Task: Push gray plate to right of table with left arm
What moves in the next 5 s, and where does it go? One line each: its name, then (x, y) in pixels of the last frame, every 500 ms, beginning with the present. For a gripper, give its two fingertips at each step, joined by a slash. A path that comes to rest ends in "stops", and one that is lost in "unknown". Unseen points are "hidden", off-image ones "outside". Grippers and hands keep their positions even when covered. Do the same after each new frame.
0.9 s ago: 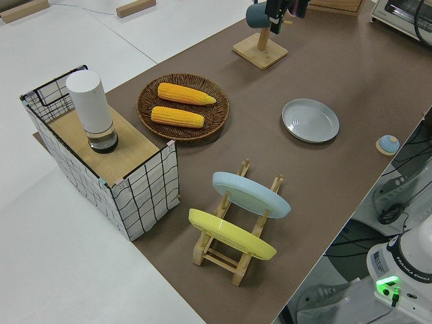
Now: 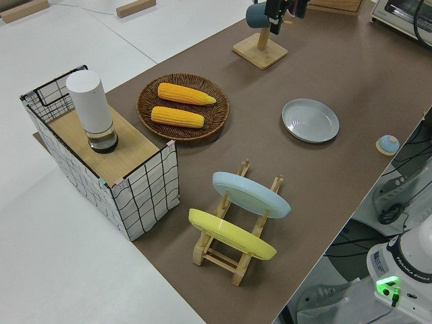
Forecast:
gray plate: (311, 121) (311, 121) (311, 121) (311, 121) (311, 121) (311, 121) (311, 121) (315, 120) (320, 119) (334, 102) (351, 80)
black robot gripper: (275, 33)/(300, 17) (278, 56)/(302, 40) (281, 78)/(304, 62) (285, 103)/(306, 88) (289, 130)/(309, 115) (293, 137)/(309, 124) (296, 143)/(310, 132) (300, 139)/(309, 131) (304, 135)/(309, 131) (320, 116)/(323, 113) (341, 93)/(344, 90)

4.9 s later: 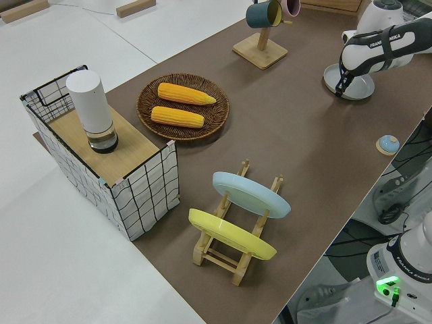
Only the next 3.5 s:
gray plate: (349, 82) (358, 74) (365, 67) stops
black robot gripper: (338, 95)/(341, 92) (348, 87)/(351, 84) (355, 80)/(359, 76) (344, 76)/(350, 68) (332, 72)/(342, 59) (317, 69)/(331, 53) (294, 70)/(313, 52) (278, 73)/(300, 58)

